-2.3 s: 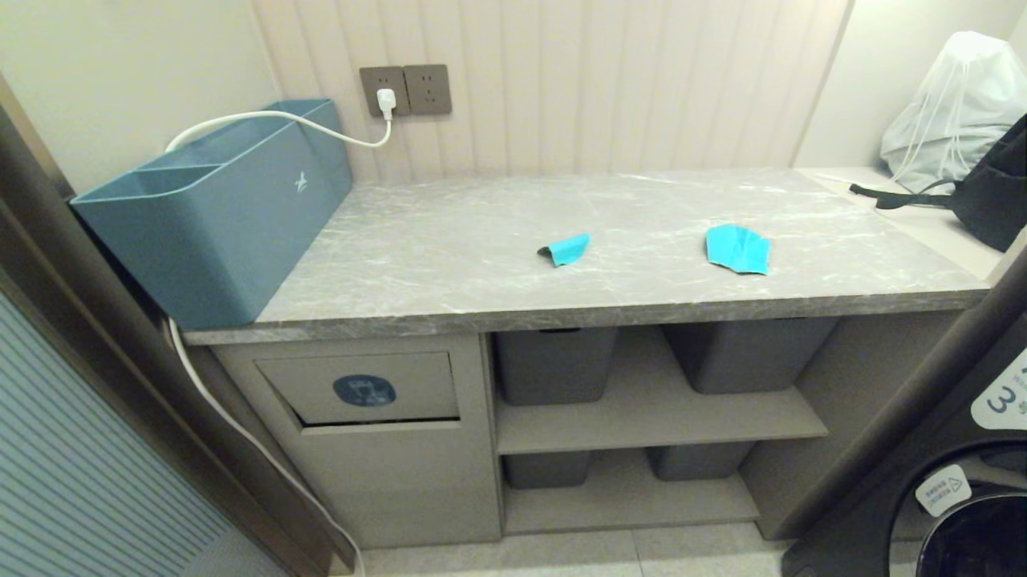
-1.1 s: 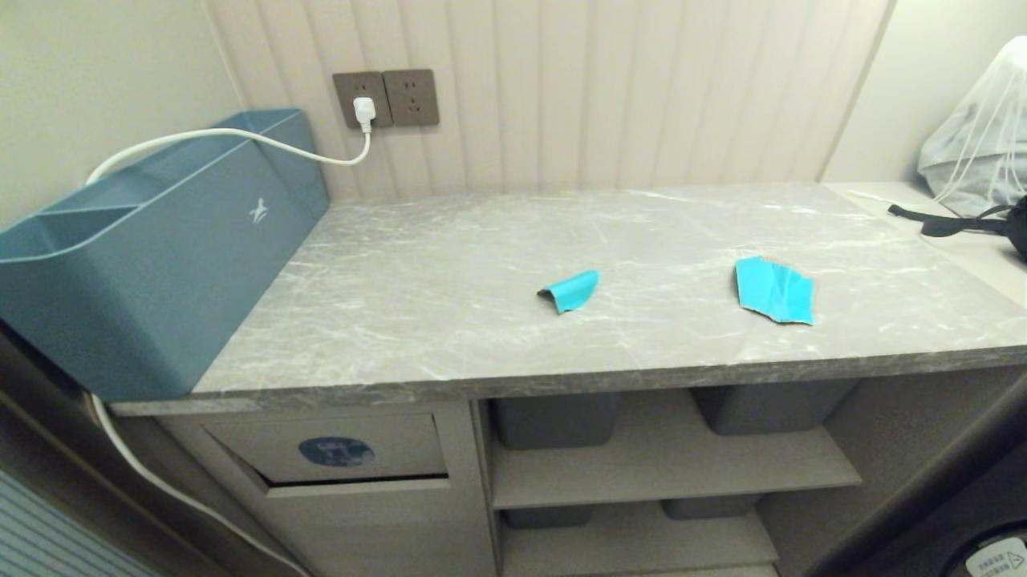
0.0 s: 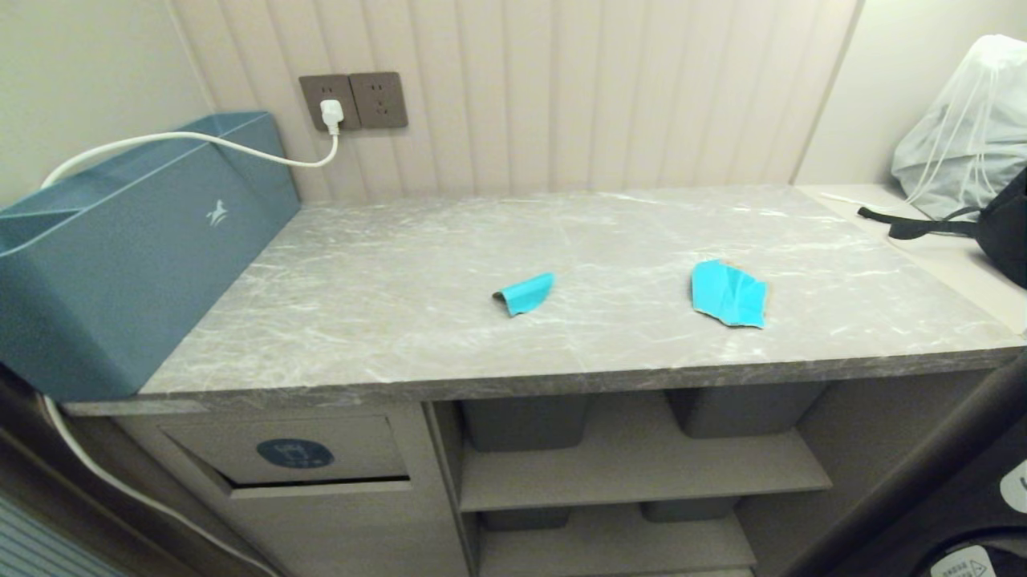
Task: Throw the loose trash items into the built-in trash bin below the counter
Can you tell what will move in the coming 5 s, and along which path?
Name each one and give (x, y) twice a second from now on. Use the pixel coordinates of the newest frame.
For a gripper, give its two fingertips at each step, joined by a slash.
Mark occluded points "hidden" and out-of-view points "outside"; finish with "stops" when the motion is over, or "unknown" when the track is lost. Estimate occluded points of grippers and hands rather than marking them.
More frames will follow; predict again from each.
small folded blue cardboard scrap: (525, 293) (482, 292) (473, 292) (473, 292) (472, 290) (472, 290) (472, 290) (472, 290) (466, 281) (417, 228) (205, 213)
trash bin flap with round blue sticker: (294, 450) (256, 449) stops
robot's left gripper: outside outside outside (81, 315)/(115, 330) (361, 188)/(405, 214) (458, 223)/(500, 260) (461, 242)/(503, 274) (457, 253)/(497, 290) (471, 276)/(480, 285) (450, 234)/(452, 237) (234, 205)/(239, 206)

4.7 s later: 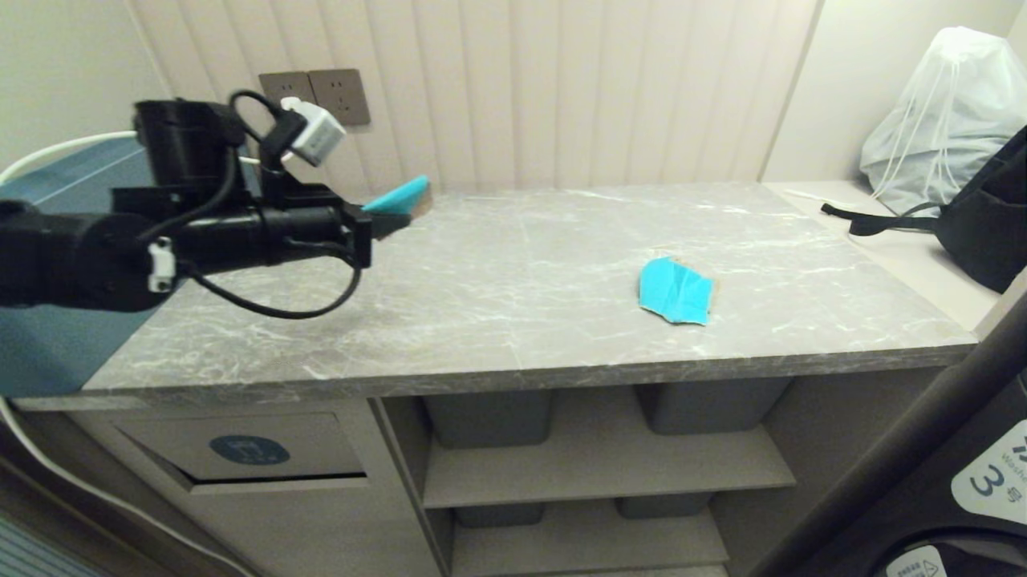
small folded blue cardboard scrap: (396, 205) (121, 228) (17, 401) (15, 489) (69, 482) (135, 447) (200, 410) (262, 374) (267, 365) (269, 366) (259, 376)
trash bin flap with round blue sticker: (249, 447) (248, 446) (233, 429) (206, 396) (181, 363) (177, 349) (179, 343) (182, 336) stops
robot's left gripper: (406, 208)/(410, 210) (135, 228)/(141, 229) outside (13, 501)/(15, 494) (81, 484)/(82, 478) (153, 430)/(154, 424) (218, 378)/(218, 373) (246, 358)/(246, 354) (261, 365)/(260, 332) (259, 379)/(256, 325) (229, 420)/(224, 350)

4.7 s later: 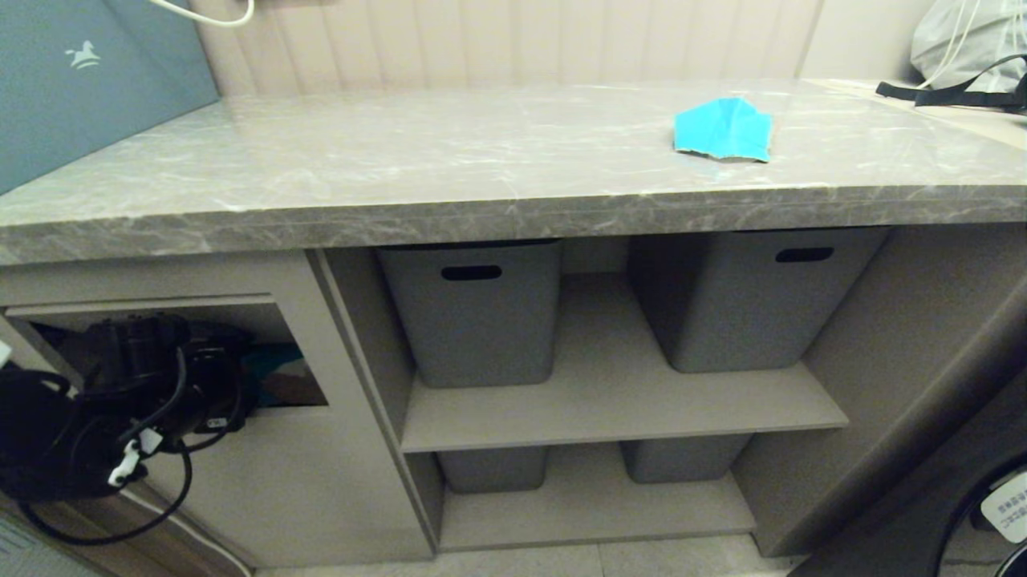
small folded blue cardboard scrap: (270, 367) (253, 381) (237, 395) (233, 399) (234, 399) (242, 394) (253, 386) (251, 386) (240, 391) (224, 401) (220, 404)
trash bin flap with round blue sticker: (186, 329) (182, 337) (178, 346) (177, 348) (177, 348) (178, 345) (179, 340) (179, 340) (178, 343) (176, 350) (175, 351)
robot's left gripper: (250, 391)/(247, 332) (218, 427)/(210, 352) (169, 461)/(163, 376) (171, 427)/(169, 391) (210, 412)/(210, 409) (233, 396)/(233, 394) (235, 373)/(235, 371) (237, 363)/(237, 361) (212, 373)/(211, 370) (190, 385)/(190, 382) (141, 412)/(140, 410)

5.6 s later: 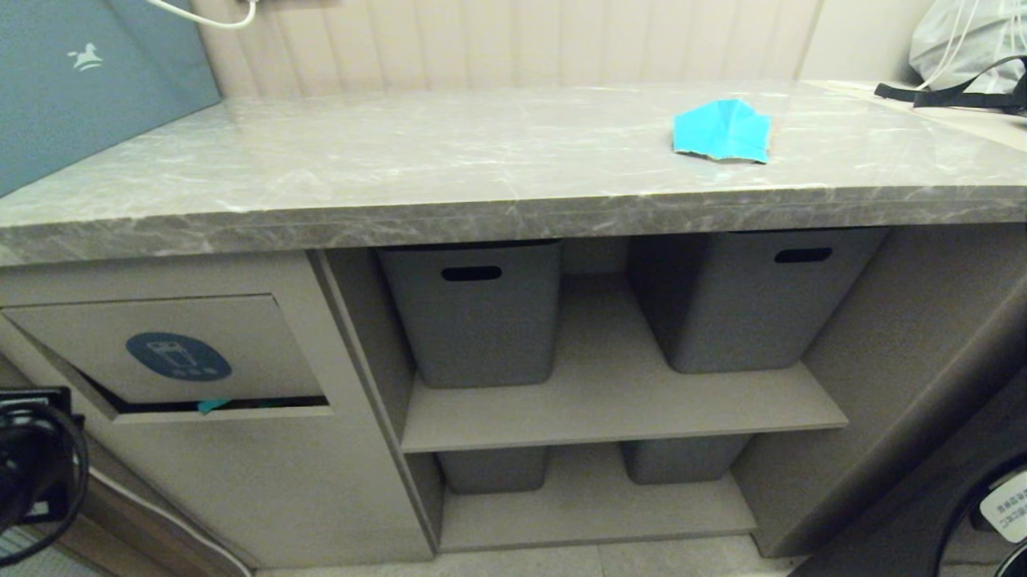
small folded blue cardboard scrap: (220, 404) (220, 404) (220, 404) (223, 403) (235, 401) (252, 398) hidden hidden hidden hidden hidden
robot's left gripper: (69, 416)/(69, 412) (113, 421)/(114, 418) (166, 405)/(166, 403) (180, 405)/(181, 403) (209, 393)/(209, 391) (228, 394)/(229, 391) (235, 400)/(235, 397) (211, 382)/(211, 380) (128, 402)/(128, 399) outside/(1, 467) outside

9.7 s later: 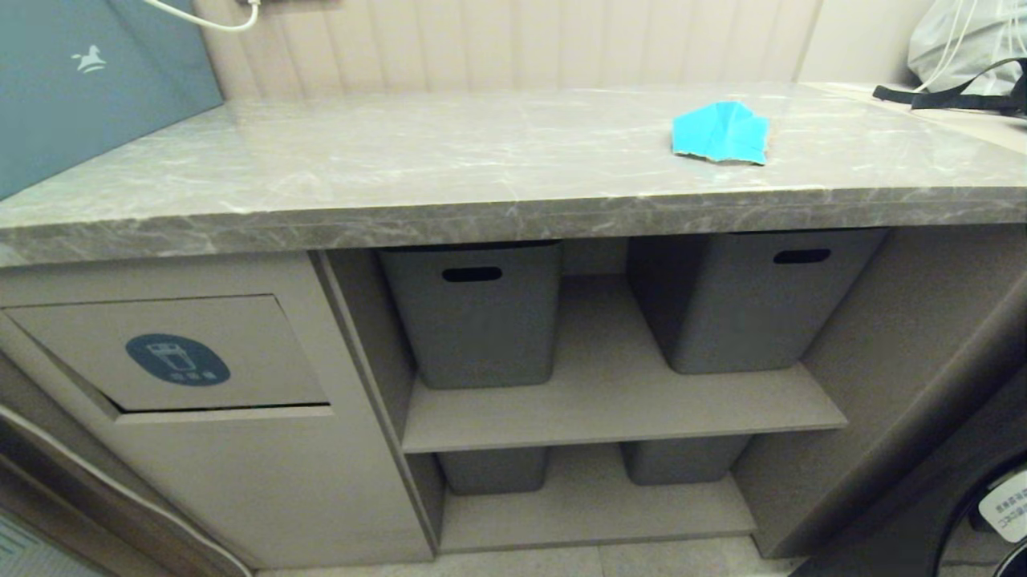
trash bin flap with round blue sticker: (173, 354) (173, 354) (173, 354) (173, 354) (173, 354) (173, 354) (178, 360) (201, 388) (229, 423) (247, 446) (254, 454)

